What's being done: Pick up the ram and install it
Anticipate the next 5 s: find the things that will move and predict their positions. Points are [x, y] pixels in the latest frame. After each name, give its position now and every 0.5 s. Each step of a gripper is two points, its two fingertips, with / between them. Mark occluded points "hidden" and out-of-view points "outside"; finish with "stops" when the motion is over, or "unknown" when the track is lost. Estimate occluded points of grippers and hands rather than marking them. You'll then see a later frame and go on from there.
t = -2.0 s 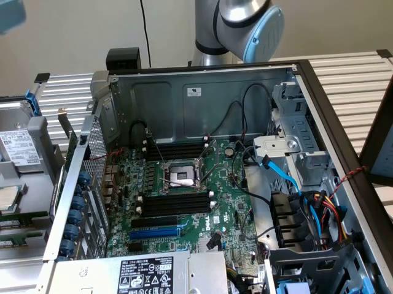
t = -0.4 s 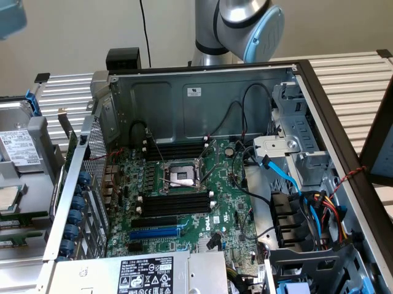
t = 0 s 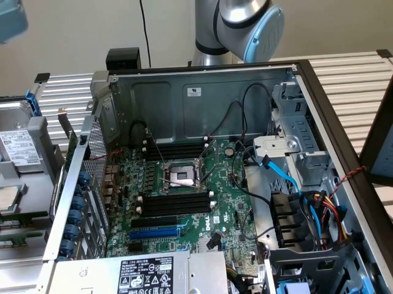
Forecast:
black robot gripper: outside outside outside [2, 238]/[4, 225] [3, 240]/[5, 227] [4, 241]/[6, 229] [5, 241]/[7, 229] [6, 241]/[8, 230] stops

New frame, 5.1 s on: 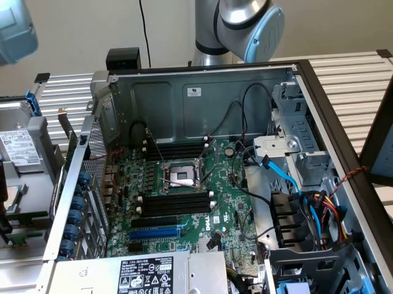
green RAM stick: [9, 240] [9, 240] [9, 240] [9, 240] [9, 240] [9, 240] [9, 240] [9, 240] [10, 239] [12, 238] [15, 234]
black robot gripper: [7, 243]/[10, 232] [8, 243]/[10, 232] [8, 243]/[10, 233] [8, 242]/[10, 234] [8, 242]/[10, 235] [9, 241]/[10, 236] [9, 241]/[10, 236] [9, 241]/[10, 236] [8, 240]/[9, 236] [7, 238]/[9, 234] [5, 235]/[7, 231]

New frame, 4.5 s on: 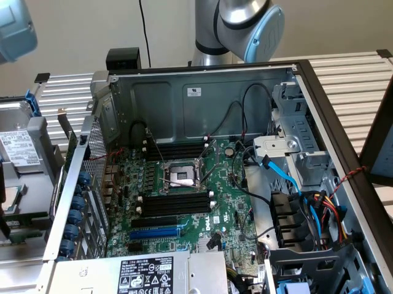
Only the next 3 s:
green RAM stick: [12, 238] [15, 234] [18, 231] [17, 228] [16, 225] [14, 222] [12, 221]
black robot gripper: [7, 238]/[9, 234] [5, 235]/[7, 231] [3, 232]/[5, 227] [2, 230]/[4, 225] outside outside outside

